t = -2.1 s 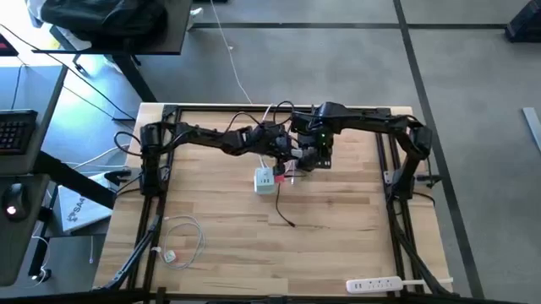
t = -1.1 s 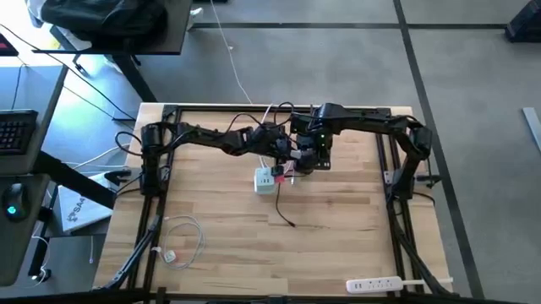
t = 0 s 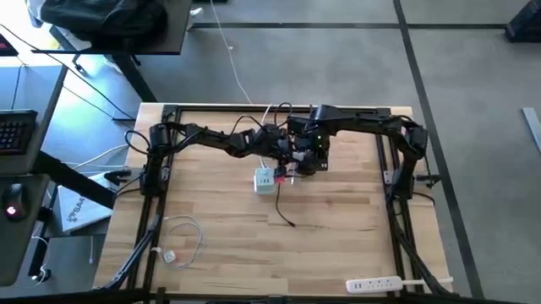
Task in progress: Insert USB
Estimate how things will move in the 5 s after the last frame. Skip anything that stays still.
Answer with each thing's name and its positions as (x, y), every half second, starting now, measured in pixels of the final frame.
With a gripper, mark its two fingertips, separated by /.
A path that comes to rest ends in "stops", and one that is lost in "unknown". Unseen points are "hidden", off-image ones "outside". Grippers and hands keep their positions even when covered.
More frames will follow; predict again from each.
white USB charger with white cable: (298, 157) (304, 158) (306, 159) (307, 159) (309, 160) (309, 160) (310, 160) (313, 159) (309, 152) (298, 144) (293, 142)
left gripper: (301, 158)/(299, 163) (308, 159)/(306, 164) (309, 159)/(307, 164) (311, 160)/(309, 164) (312, 160)/(310, 165) (313, 160)/(311, 165) (313, 160)/(312, 165) (317, 160)/(315, 164) (314, 153)/(313, 157) (301, 143)/(301, 148) (297, 142)/(296, 147)
right gripper: (298, 153)/(298, 163) (303, 154)/(303, 164) (305, 154)/(305, 164) (307, 155)/(307, 164) (309, 155)/(309, 165) (309, 156)/(309, 165) (310, 156)/(310, 165) (313, 155)/(313, 164) (311, 148)/(311, 158) (300, 140)/(299, 150) (296, 137)/(294, 149)

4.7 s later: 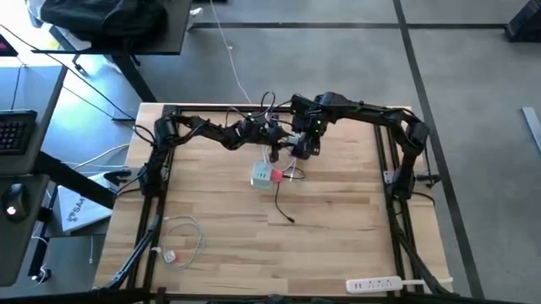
white USB charger with white cable: (292, 141) (295, 144) (297, 147) (297, 148) (297, 148) (298, 149) (298, 149) (298, 147) (299, 139) (301, 133) (303, 137)
left gripper: (295, 140)/(294, 145) (298, 144)/(298, 149) (301, 147)/(300, 152) (302, 148)/(301, 153) (302, 148)/(301, 153) (302, 149)/(301, 154) (303, 149)/(302, 154) (303, 147)/(302, 152) (304, 139)/(304, 144) (306, 133)/(306, 138) (308, 138)/(307, 143)
right gripper: (294, 138)/(292, 148) (297, 138)/(295, 150) (298, 139)/(297, 154) (299, 139)/(297, 156) (301, 138)/(299, 155) (307, 137)/(305, 154) (303, 143)/(302, 156) (301, 143)/(301, 153) (303, 135)/(303, 144) (305, 129)/(305, 138) (307, 133)/(307, 143)

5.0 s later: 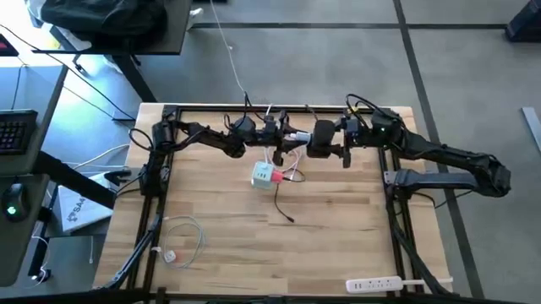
white USB charger with white cable: (303, 137) (302, 144) (309, 165) (310, 171) (309, 182) (310, 177) (310, 175) (310, 176) (310, 175) (310, 172) (309, 169)
left gripper: (308, 138)/(307, 143) (308, 142)/(307, 149) (314, 164)/(314, 167) (316, 171)/(316, 175) (315, 184)/(315, 187) (315, 180)/(315, 183) (316, 177)/(316, 180) (316, 179)/(316, 182) (316, 178)/(316, 181) (316, 174)/(316, 177) (315, 171)/(315, 174)
right gripper: (307, 133)/(307, 143) (309, 139)/(309, 149) (318, 159)/(320, 172) (320, 161)/(324, 177) (316, 166)/(320, 182) (315, 167)/(320, 182) (316, 166)/(320, 181) (315, 166)/(320, 181) (315, 166)/(319, 181) (314, 163)/(318, 177) (312, 160)/(317, 173)

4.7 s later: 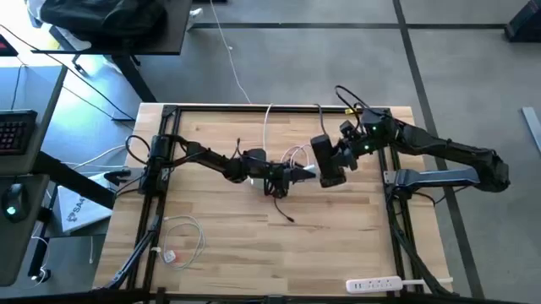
white USB charger with white cable: (309, 171) (309, 168) (309, 166) (309, 165) (308, 174) (307, 184) stops
left gripper: (315, 172)/(315, 176) (315, 169)/(315, 173) (314, 167)/(315, 171) (314, 166)/(315, 170) (313, 176)/(313, 180) (312, 186)/(311, 189) stops
right gripper: (314, 161)/(318, 175) (312, 159)/(316, 172) (310, 157)/(315, 169) (309, 157)/(314, 169) (310, 168)/(313, 179) (310, 178)/(312, 188) (310, 177)/(312, 188) (311, 177)/(313, 187) stops

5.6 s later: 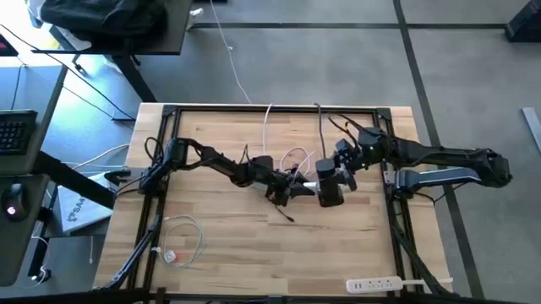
white USB charger with white cable: (311, 187) (309, 177) (308, 171) (308, 171) (308, 172) (307, 176) (306, 172) (306, 175) (306, 174) (309, 172) (313, 163)
left gripper: (316, 190)/(315, 193) (314, 179)/(313, 183) (313, 173)/(313, 177) (313, 173)/(313, 177) (314, 174)/(313, 178) (312, 177)/(311, 182) (312, 174)/(311, 178) (312, 177)/(311, 181) (312, 177)/(311, 181) (313, 178)/(313, 182) (314, 184)/(314, 187)
right gripper: (316, 182)/(319, 193) (325, 179)/(327, 193) (321, 177)/(323, 191) (320, 177)/(322, 191) (318, 178)/(321, 192) (315, 177)/(318, 191) (310, 171)/(312, 185) (309, 172)/(310, 184) (308, 171)/(309, 180) (312, 168)/(313, 177) (316, 159)/(317, 168)

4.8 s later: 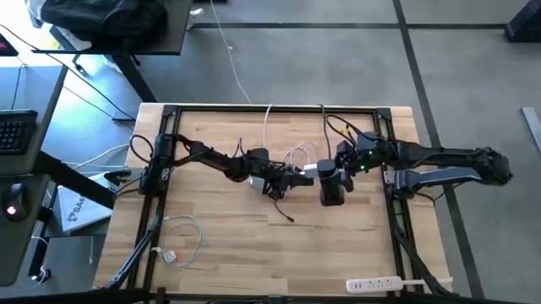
white USB charger with white cable: (311, 171) (315, 152) (336, 116) (358, 79) (352, 93) (339, 119) (344, 122) stops
left gripper: (314, 179)/(314, 182) (314, 191)/(314, 194) (299, 177)/(302, 184) (284, 163)/(290, 174) (281, 163)/(287, 177) (280, 167)/(287, 182) (284, 168)/(291, 185) (279, 164)/(285, 179) (264, 163)/(267, 181) (243, 177)/(243, 195) (229, 198)/(228, 215)
right gripper: (314, 166)/(315, 176) (320, 148)/(320, 157) (341, 114)/(338, 121) (363, 80)/(356, 86) (358, 93)/(351, 99) (345, 118)/(339, 124) (350, 122)/(343, 127) (351, 122)/(344, 128) (348, 101)/(336, 122) (336, 101)/(326, 122) (298, 127)/(295, 153)

